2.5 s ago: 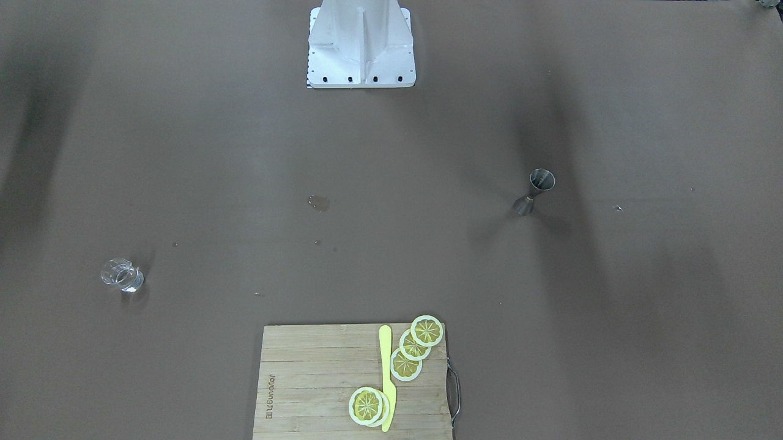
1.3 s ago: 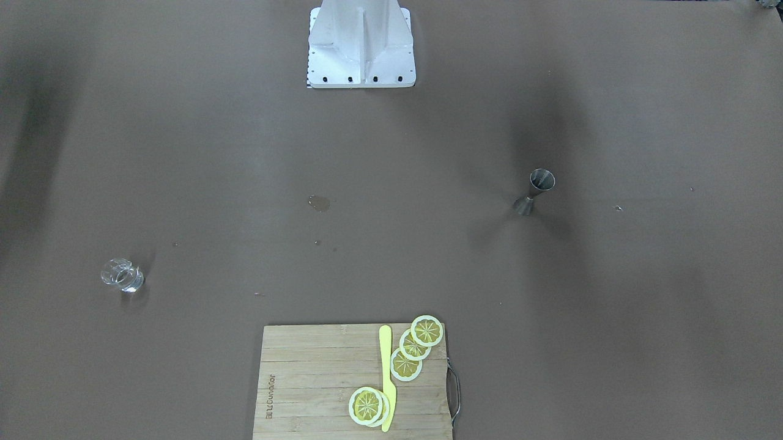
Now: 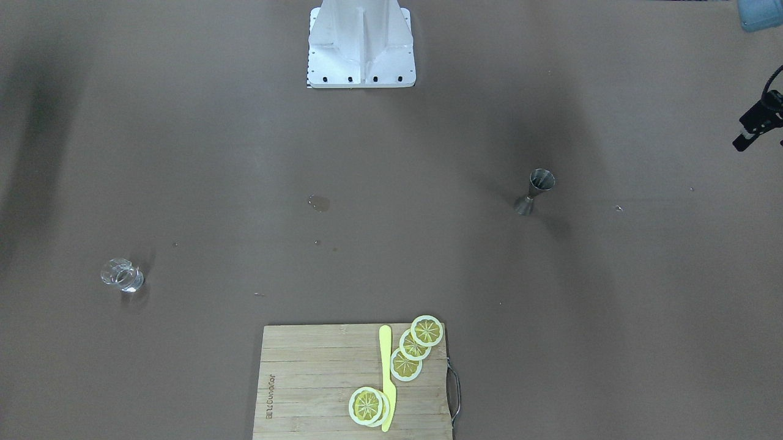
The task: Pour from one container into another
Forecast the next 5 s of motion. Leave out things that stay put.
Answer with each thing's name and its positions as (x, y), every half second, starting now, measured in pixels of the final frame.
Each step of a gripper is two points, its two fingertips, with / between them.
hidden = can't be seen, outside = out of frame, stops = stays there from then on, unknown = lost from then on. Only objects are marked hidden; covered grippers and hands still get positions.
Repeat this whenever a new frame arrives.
robot's left gripper: outside/(739, 149) (742, 139)/(698, 141) (691, 133)/(649, 138) (645, 143)/(604, 148) (617, 148)/(577, 153) (592, 148)/(551, 152) (576, 147)/(534, 150) (567, 150)/(526, 153) (563, 157)/(522, 159) (557, 158)/(517, 158) (547, 164)/(507, 164)
robot's right gripper: outside outside outside outside outside outside (14, 149)/outside (26, 129)/outside (54, 129)/(7, 136) (70, 138)/(24, 144) (76, 149)/(30, 153)

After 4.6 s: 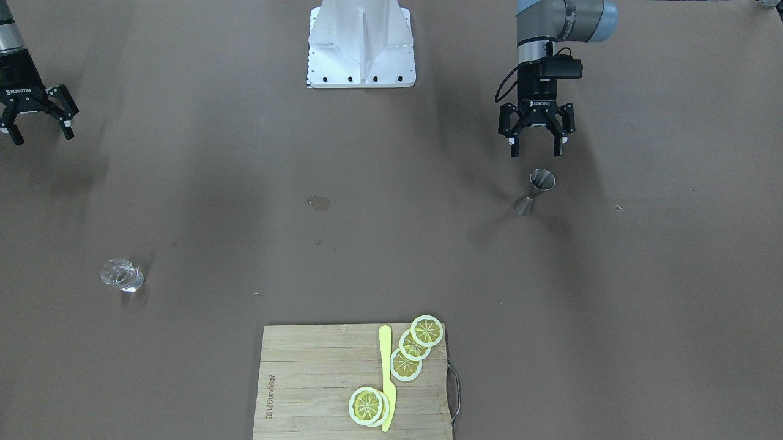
robot's left gripper: (556, 158)/(516, 159) (546, 165)/(506, 165) (547, 169)/(507, 170) (545, 174)/(506, 175) (545, 177)/(506, 178) (550, 182)/(511, 184) (550, 189)/(511, 191) (552, 196)/(512, 199) stops
robot's right gripper: (71, 140)/(25, 145) (78, 151)/(32, 155) (86, 156)/(39, 160) (95, 161)/(45, 162) (114, 176)/(65, 176) (134, 204)/(87, 202) (139, 217)/(93, 213) (139, 235)/(94, 229) (143, 246)/(97, 240) (137, 252)/(90, 245) (144, 267)/(96, 259)

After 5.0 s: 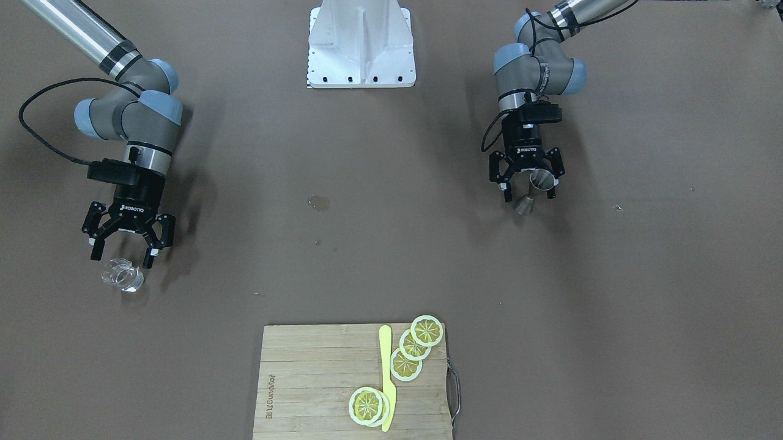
small clear glass cup: (122, 275) (122, 275) (122, 275) (125, 275) (128, 274) (131, 273) (135, 261) (140, 236) (144, 210) (156, 213) (168, 219)
steel double-cone jigger: (535, 192) (535, 192) (535, 192) (535, 192) (535, 192) (535, 192) (533, 191) (529, 189) (525, 187) (501, 183) (476, 180)
robot's left gripper: (550, 200)/(510, 203) (550, 200)/(510, 203) (550, 200)/(510, 202) (554, 200)/(514, 202) (552, 201)/(513, 203) (549, 201)/(511, 203) (536, 207)/(525, 208) (535, 208)/(526, 208) (528, 205)/(518, 205) (504, 202)/(494, 202) (479, 199)/(469, 198)
robot's right gripper: (144, 268)/(96, 260) (138, 276)/(91, 268) (143, 284)/(97, 277) (153, 291)/(108, 284) (152, 293)/(113, 287) (143, 294)/(119, 291) (143, 287)/(119, 284) (147, 263)/(123, 261) (156, 226)/(131, 226) (165, 216)/(138, 218) (184, 229)/(155, 232)

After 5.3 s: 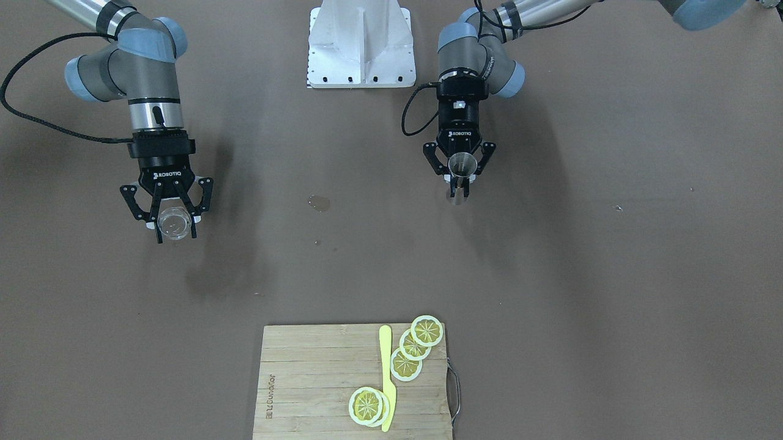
small clear glass cup: (175, 222) (174, 232) (173, 241) (170, 242) (171, 240) (197, 237) (230, 224) (264, 207) (297, 191) (331, 186) (365, 183)
steel double-cone jigger: (461, 177) (448, 178) (435, 179) stops
robot's left gripper: (465, 197)/(454, 197) (451, 197)/(439, 197) (441, 200)/(430, 201) stops
robot's right gripper: (192, 237)/(163, 242) (198, 247)/(169, 253) (191, 257)/(162, 263) (185, 258)/(155, 265) (186, 255)/(157, 262) (208, 254)/(179, 260) (249, 248)/(222, 254) (278, 218)/(253, 223) (307, 209)/(285, 214) (338, 198)/(317, 202) (382, 199)/(365, 205)

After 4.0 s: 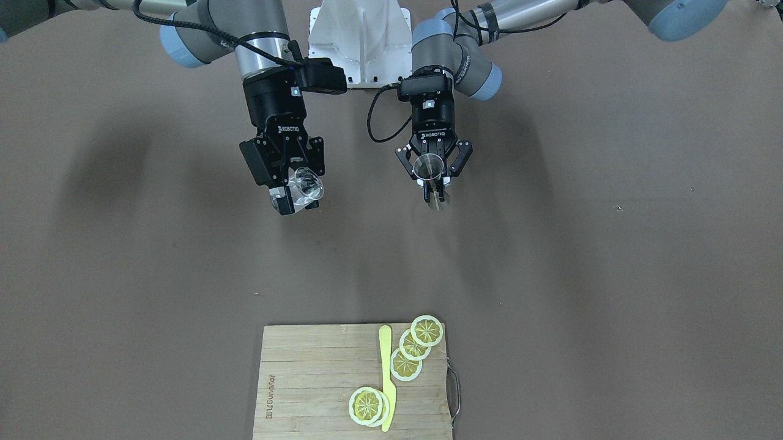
small clear glass cup: (300, 189) (334, 186) (368, 183) (386, 175) (387, 164) (387, 155) (386, 152) (386, 150) (386, 148) (379, 150) (369, 152)
robot's right gripper: (309, 208)/(287, 213) (340, 197)/(320, 202) (384, 199)/(368, 205) (397, 191)/(384, 198) (393, 179)/(381, 186) (395, 169)/(384, 176) (392, 166)/(382, 173) (388, 167)/(380, 173) (391, 163)/(384, 169) (394, 159)/(387, 165) (387, 159)/(380, 165)

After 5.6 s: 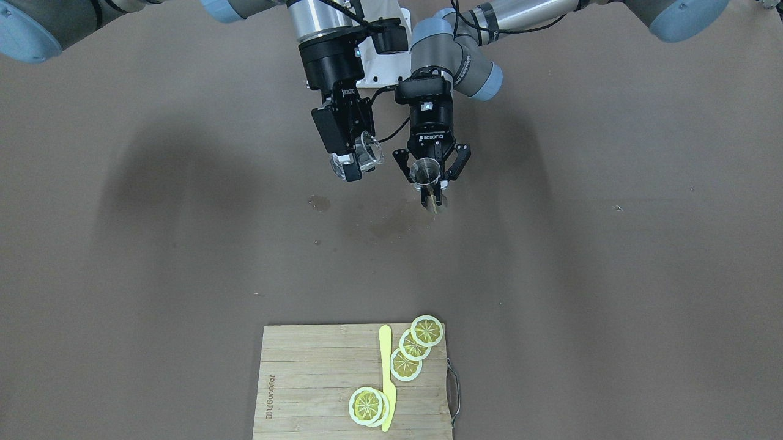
small clear glass cup: (358, 155) (356, 155) (353, 155) (348, 155) (342, 157) (335, 157) (318, 155) (295, 155) (282, 161) (259, 166) (230, 169)
steel double-cone jigger: (428, 185) (431, 181) (435, 177) (438, 177) (440, 176) (449, 177) (463, 178) (484, 178) (511, 175) (532, 173) (549, 172)
robot's left gripper: (437, 205)/(425, 205) (437, 201)/(425, 202) (440, 199)/(428, 199) (442, 199)/(430, 199) (444, 198)/(432, 197) (449, 197)/(437, 196) (464, 200)/(452, 199) (484, 200)/(472, 199) (510, 199)/(498, 197) (545, 193)/(534, 192) (569, 191)/(558, 189)
robot's right gripper: (367, 170)/(355, 178) (365, 171)/(352, 179) (362, 170)/(349, 178) (358, 170)/(345, 178) (352, 171)/(340, 180) (346, 174)/(334, 183) (329, 168)/(314, 176) (307, 169)/(290, 178) (296, 176)/(278, 185) (262, 188)/(239, 197) (229, 189)/(201, 199)

